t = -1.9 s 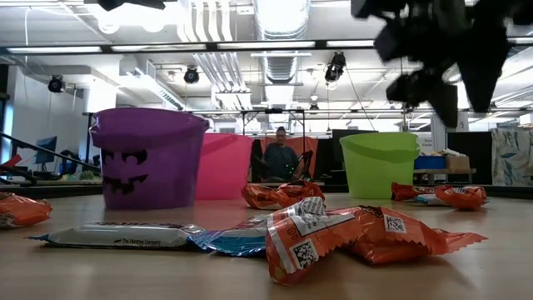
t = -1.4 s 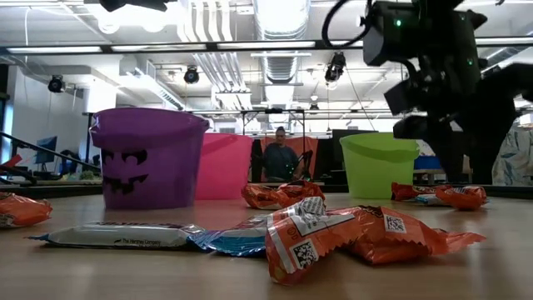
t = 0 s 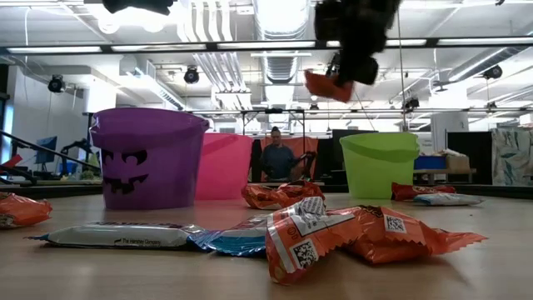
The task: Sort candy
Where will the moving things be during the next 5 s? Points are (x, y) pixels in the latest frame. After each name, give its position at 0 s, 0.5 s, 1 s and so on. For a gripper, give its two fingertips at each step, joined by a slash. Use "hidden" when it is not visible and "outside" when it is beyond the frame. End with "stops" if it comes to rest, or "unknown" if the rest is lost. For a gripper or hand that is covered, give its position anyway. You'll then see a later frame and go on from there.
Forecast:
orange candy packet: (328, 87) (353, 103) (381, 116) hidden hidden hidden hidden hidden hidden hidden hidden
white and blue candy bar: (448, 199) (448, 199) (448, 199) (448, 199) (448, 199) (448, 199) (448, 199) (448, 199) (448, 199) (449, 198) (403, 163)
robot's right gripper: (338, 86)/(338, 87) (359, 102)/(360, 102) (386, 114)/(387, 115) (383, 114)/(389, 115) (375, 89)/(384, 94) (394, 51)/(388, 65) (413, 112)/(402, 120) (450, 176)/(438, 178) (453, 197)/(441, 196) (446, 205)/(440, 204) (415, 180)/(412, 180)

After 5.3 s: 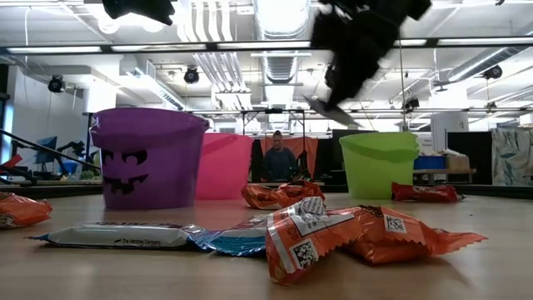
white and blue candy bar: (332, 112) (267, 66) (229, 65) (223, 98) hidden hidden hidden hidden hidden hidden hidden
orange candy packet: (18, 210) (18, 210) (18, 210) (18, 210) (18, 210) (18, 210) (18, 210) (18, 210) (18, 210) (15, 205) (13, 175)
robot's left gripper: (171, 22)/(174, 15) (171, 21)/(174, 15) (172, 21)/(175, 13) (172, 21)/(175, 13) (172, 21)/(175, 13) (122, 21)/(120, 6) (78, 13)/outside (27, 81)/(6, 59) outside outside outside
robot's right gripper: (323, 110)/(322, 112) (249, 43)/(251, 45) (226, 68)/(228, 69) (222, 85)/(225, 87) (222, 91)/(230, 96) (247, 68)/(254, 74) (289, 36)/(294, 46) (293, 21)/(299, 33) stops

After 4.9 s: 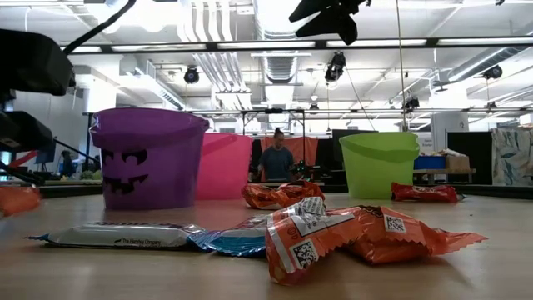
orange candy packet: (12, 201) (18, 71) hidden hidden hidden hidden (207, 5) (289, 61) (353, 105) (366, 116) hidden
robot's right gripper: (290, 22)/(296, 34) (287, 13)/(293, 27) outside outside outside outside outside (287, 54)/(288, 55) (363, 100)/(363, 100) (360, 101)/(365, 101) (356, 76)/(367, 82)

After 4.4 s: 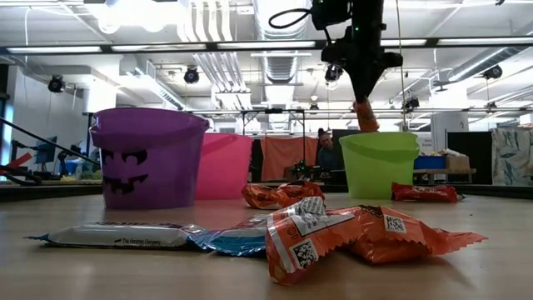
white and blue candy bar: hidden hidden hidden hidden hidden hidden hidden hidden (327, 50) (252, 37) (227, 76)
robot's right gripper: (361, 101)/(364, 101) (358, 88)/(368, 91) (387, 6)/(393, 23) outside/(516, 24) outside outside outside outside (324, 50)/(325, 53) (253, 38)/(255, 39) (230, 74)/(231, 75)

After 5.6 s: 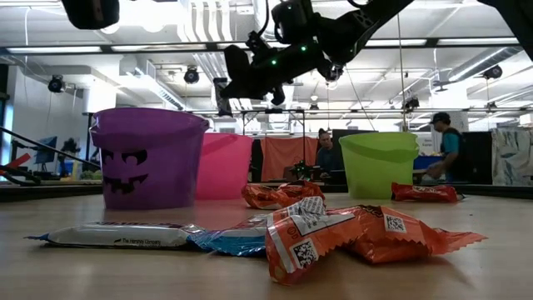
red candy bar: hidden hidden hidden hidden hidden hidden hidden (103, 13) (154, 60) (155, 88) (160, 99)
robot's left gripper: outside outside outside outside outside outside outside (106, 19)/(105, 15) (150, 68)/(150, 66) (148, 96)/(148, 95) (150, 104)/(150, 100)
robot's right gripper: (225, 94)/(227, 94) (222, 95)/(230, 99) (226, 87)/(236, 96) (246, 45)/(255, 56) (246, 30)/(255, 43) (246, 29)/(255, 42) (246, 29)/(255, 42) (247, 27)/(256, 40) (261, 26)/(270, 38) (268, 31)/(276, 43) (280, 27)/(288, 42)

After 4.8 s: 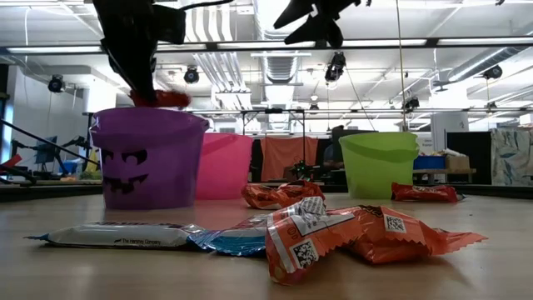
orange candy packet: (301, 193) (301, 193) (301, 193) (301, 193) (298, 189) (300, 139) (350, 113) (367, 127) hidden hidden hidden
robot's left gripper: (150, 103)/(150, 101) (153, 100)/(153, 95) (186, 22)/(184, 8) (174, 1)/outside (179, 12)/outside (180, 13)/outside (180, 13)/outside (180, 13)/outside (157, 16)/outside (139, 4)/outside (65, 57)/(17, 28)
robot's right gripper: (276, 29)/(284, 42) (291, 39)/(300, 57) (310, 104)/(321, 120) (308, 178)/(319, 186) (308, 186)/(308, 187) (300, 121)/(300, 121) (369, 110)/(369, 110) (374, 119)/(376, 119) (367, 102)/(375, 104) (358, 33)/(365, 41) (366, 16)/(373, 26)

